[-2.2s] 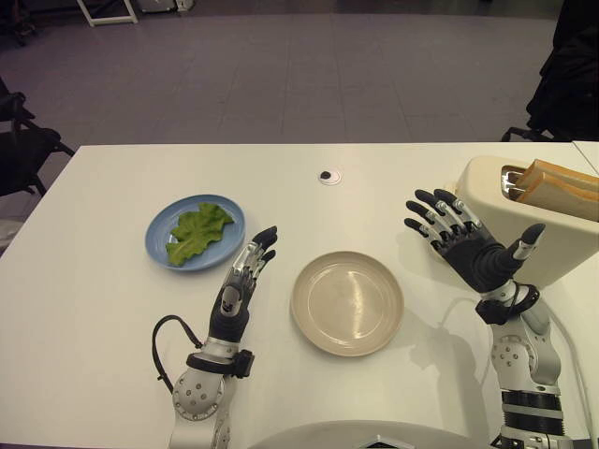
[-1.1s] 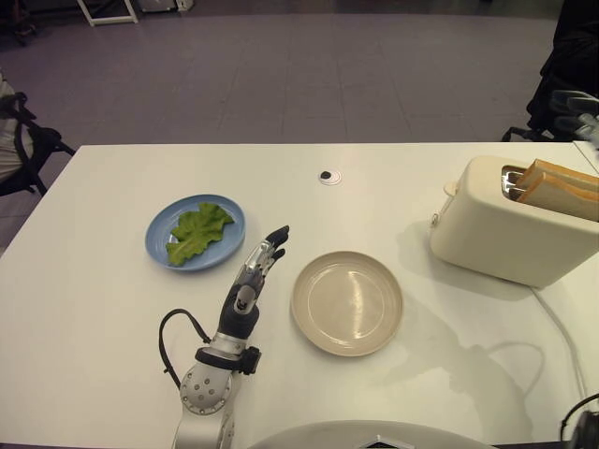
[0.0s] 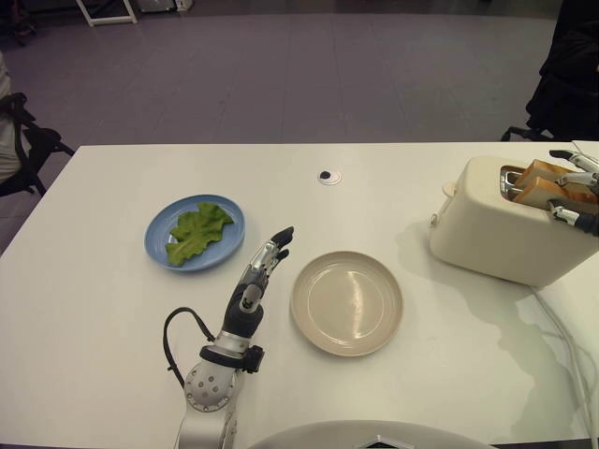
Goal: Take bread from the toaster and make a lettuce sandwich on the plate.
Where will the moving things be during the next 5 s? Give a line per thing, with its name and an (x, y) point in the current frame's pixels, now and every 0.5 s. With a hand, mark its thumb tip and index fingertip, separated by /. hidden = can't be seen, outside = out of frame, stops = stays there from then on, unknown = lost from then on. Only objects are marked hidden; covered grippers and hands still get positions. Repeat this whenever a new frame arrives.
bread slice: (556, 204) (546, 144) (402, 247) (358, 297) (347, 302) stops
green lettuce leaf: (198, 232) (198, 232) (198, 232) (198, 232) (198, 230) (196, 226) (213, 237) (327, 220) (356, 295) (351, 291) (351, 291)
blue plate: (195, 233) (195, 233) (195, 233) (195, 233) (195, 233) (195, 233) (209, 238) stops
left robot hand: (253, 290)/(293, 227) (256, 289)/(294, 228) (256, 287)/(293, 225) (247, 277)/(276, 217) (220, 258)/(231, 212) (184, 252)/(176, 230) (192, 256)/(190, 234) (294, 229)/(294, 200) (336, 299)/(340, 270) (358, 317)/(353, 247) (283, 297)/(309, 220)
right robot hand: (548, 203)/(557, 181) outside (417, 228)/(421, 202) (377, 260)/(360, 241) (402, 245)/(355, 224) (428, 254)/(364, 219) (422, 256)/(361, 220) (450, 239)/(386, 195) (461, 233)/(394, 189) (461, 235)/(393, 191) (534, 196)/(524, 150)

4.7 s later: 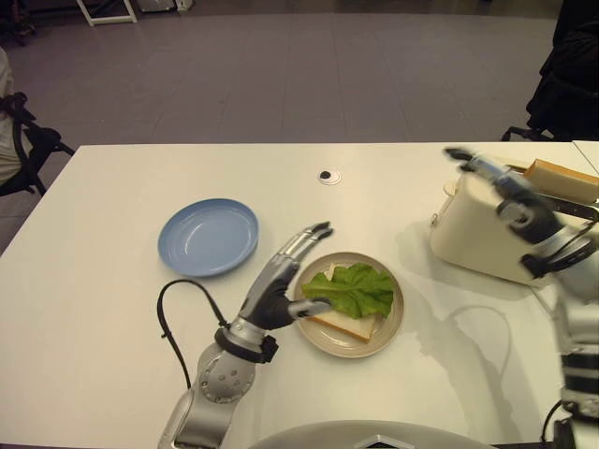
bread slice: (347, 302) (347, 302) (347, 302) (347, 302) (347, 302) (346, 305) (350, 307) (351, 307) (349, 307) (343, 300) (333, 251)
bread slice: (555, 188) (555, 188) (545, 184) (546, 128) (393, 247) (354, 282) (353, 288) (352, 293) (348, 291) (341, 283) (330, 236)
green lettuce leaf: (351, 291) (351, 291) (351, 291) (351, 291) (351, 293) (351, 296) (355, 297) (356, 297) (353, 294) (346, 288) (336, 241)
beige plate: (348, 305) (348, 305) (348, 305) (348, 305) (348, 305) (348, 305) (353, 306) (354, 306) (352, 307) (345, 301) (334, 252)
left robot hand: (330, 304)/(332, 230) (252, 292)/(293, 213) (263, 294)/(303, 220) (262, 295)/(301, 220) (277, 299)/(303, 219) (322, 329)/(329, 246) (355, 376)/(360, 300) (360, 388)/(365, 316) (329, 420)/(361, 276) (305, 411)/(324, 354) (304, 343)/(314, 316)
right robot hand: (505, 210)/(446, 150) (552, 187)/(576, 150) (546, 186)/(558, 162) outside (376, 258)/(380, 239) (364, 268)/(364, 248) (357, 273)/(356, 253) (415, 178)/(372, 170) (482, 316)/(399, 269) (413, 377)/(382, 347) (371, 315)/(358, 284)

